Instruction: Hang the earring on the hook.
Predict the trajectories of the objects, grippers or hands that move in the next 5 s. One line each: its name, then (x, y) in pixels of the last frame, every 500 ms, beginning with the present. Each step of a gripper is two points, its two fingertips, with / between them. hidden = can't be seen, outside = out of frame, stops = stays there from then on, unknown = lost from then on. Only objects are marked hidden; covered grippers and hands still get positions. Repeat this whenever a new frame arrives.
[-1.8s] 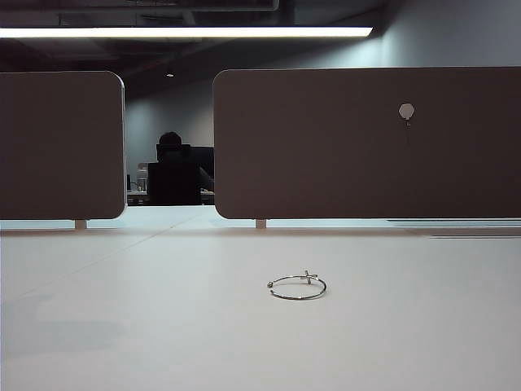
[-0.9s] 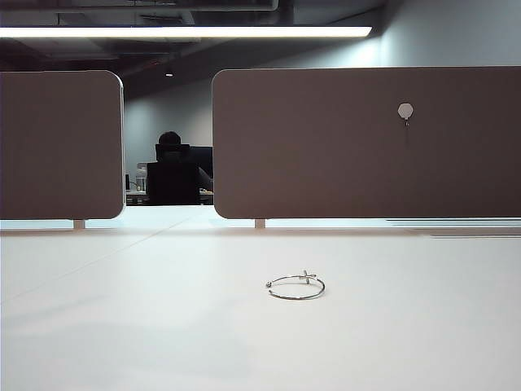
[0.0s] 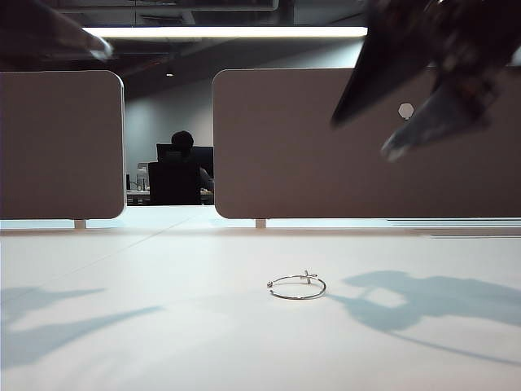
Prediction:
silver hoop earring: (297, 287) (297, 287) (297, 287) (299, 286) (310, 269) (331, 123) (380, 62) (407, 94) (405, 117) (410, 129) (408, 135)
robot's left gripper: (109, 50)/outside (110, 115)/(167, 83) (106, 114)/(163, 87) (101, 122)/(158, 96) (94, 128)/(152, 105) (127, 29)/outside outside (237, 43)/(286, 22) (223, 67)/(272, 49) stops
robot's right gripper: (335, 124)/(391, 151) (301, 253)/(357, 261) (306, 275)/(359, 262) (295, 295)/(349, 280) (318, 290)/(321, 289) (330, 83)/(333, 83) (419, 2)/(422, 1) (412, 84)/(415, 82) (424, 102)/(427, 101) (420, 120)/(422, 119) (415, 123)/(417, 122)

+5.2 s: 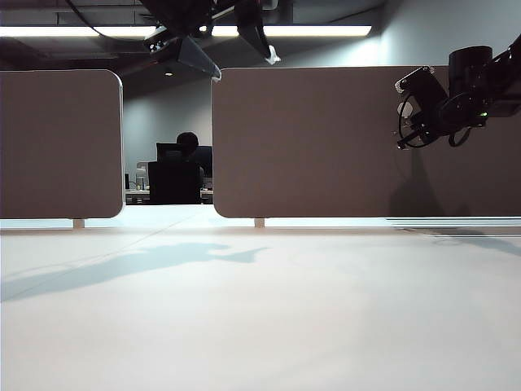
robot's left gripper: (223, 74)/(273, 56) (222, 78)/(271, 61) (220, 78)/(269, 61) outside outside outside outside (27, 104)/(29, 102) (25, 167)/(27, 165) (22, 169)/(25, 167) outside
robot's right gripper: (415, 128)/(417, 127) (405, 131)/(418, 123) (412, 105)/(427, 95) (420, 90)/(422, 90) outside outside outside (500, 136)/(502, 138) (509, 186)/(511, 187) (512, 192)/(514, 193) outside

